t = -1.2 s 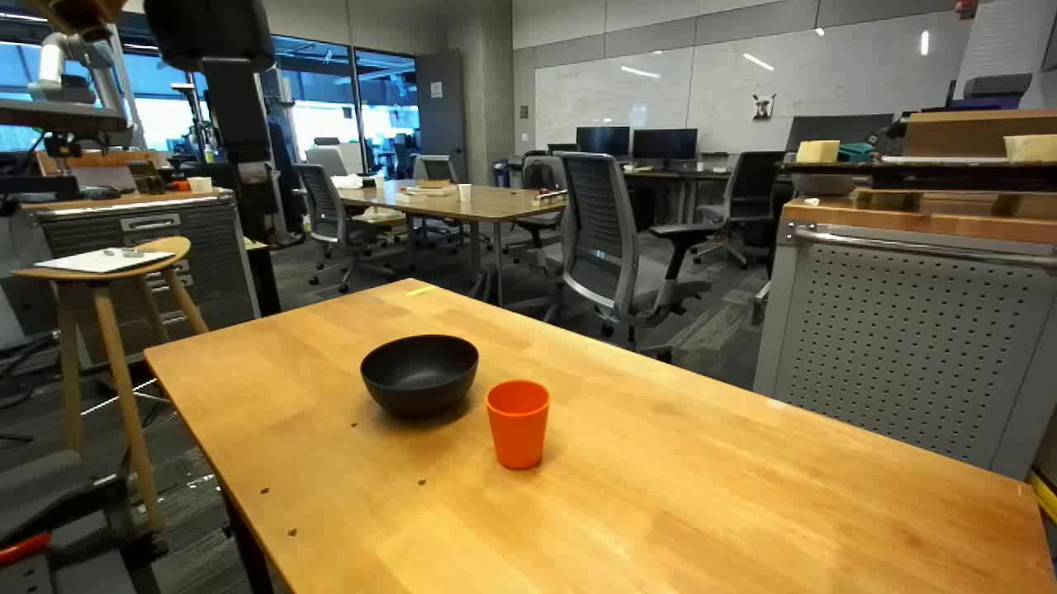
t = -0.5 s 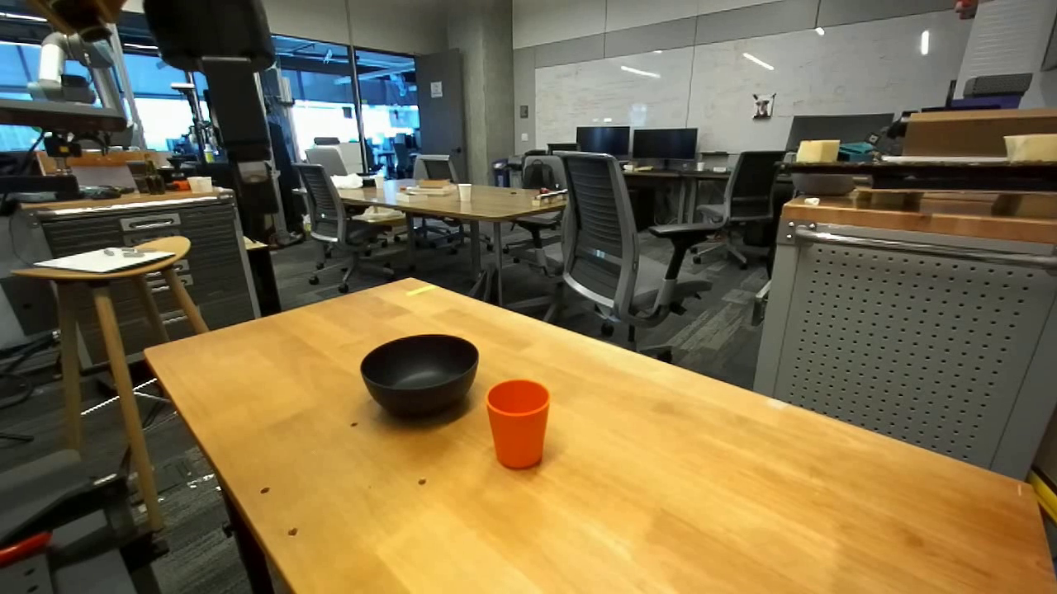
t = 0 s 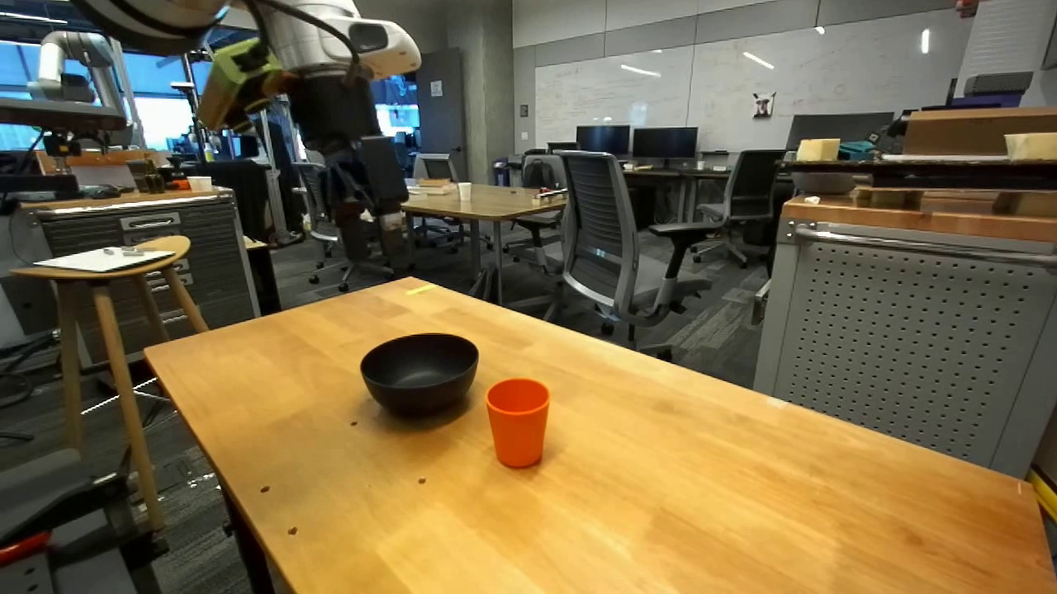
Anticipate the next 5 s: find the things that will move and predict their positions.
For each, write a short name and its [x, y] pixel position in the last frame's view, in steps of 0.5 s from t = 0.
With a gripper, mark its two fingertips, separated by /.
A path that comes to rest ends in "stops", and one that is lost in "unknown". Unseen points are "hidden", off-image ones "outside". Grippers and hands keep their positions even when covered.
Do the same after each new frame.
orange plastic cup: [517, 422] [517, 422] [517, 422] [517, 422] [517, 422] [516, 414] [489, 371] [429, 347] [401, 346] [415, 352] [426, 363]
gripper: [398, 256]/[363, 261] [503, 298]/[457, 297] [542, 342]/[494, 331] [525, 402]/[481, 380] [504, 409]/[484, 396] [501, 401]/[499, 399] [482, 349]/[479, 348] [397, 330]/[395, 329] [380, 334]/[377, 334] [399, 333]/[396, 333] [410, 360]/[408, 360]

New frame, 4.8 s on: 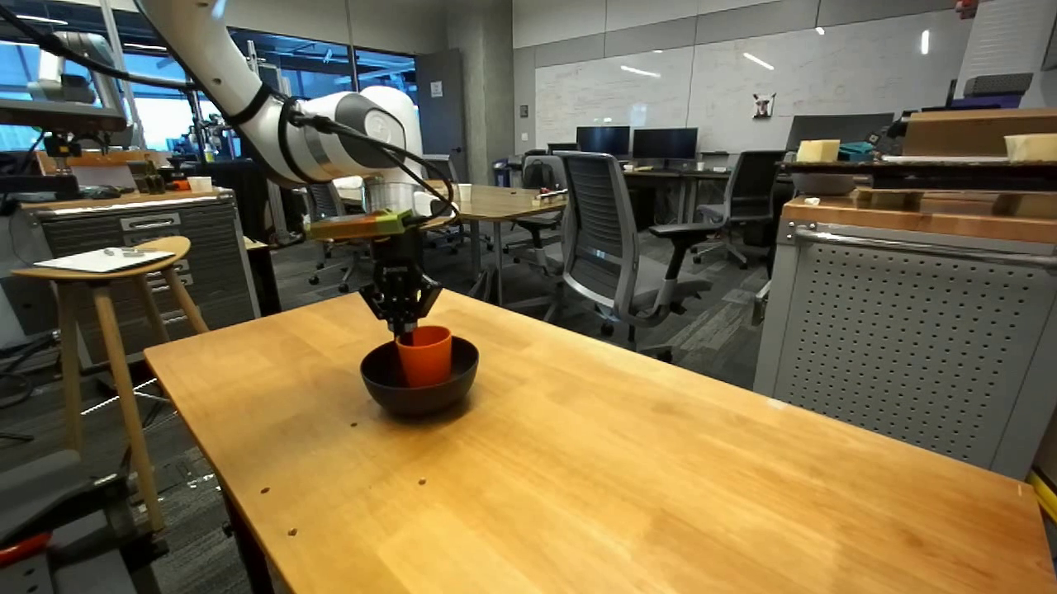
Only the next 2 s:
gripper: [407, 349]/[404, 349] [414, 361]/[410, 361] [429, 344]/[396, 345] [437, 257]/[388, 264] [461, 233]/[413, 241]

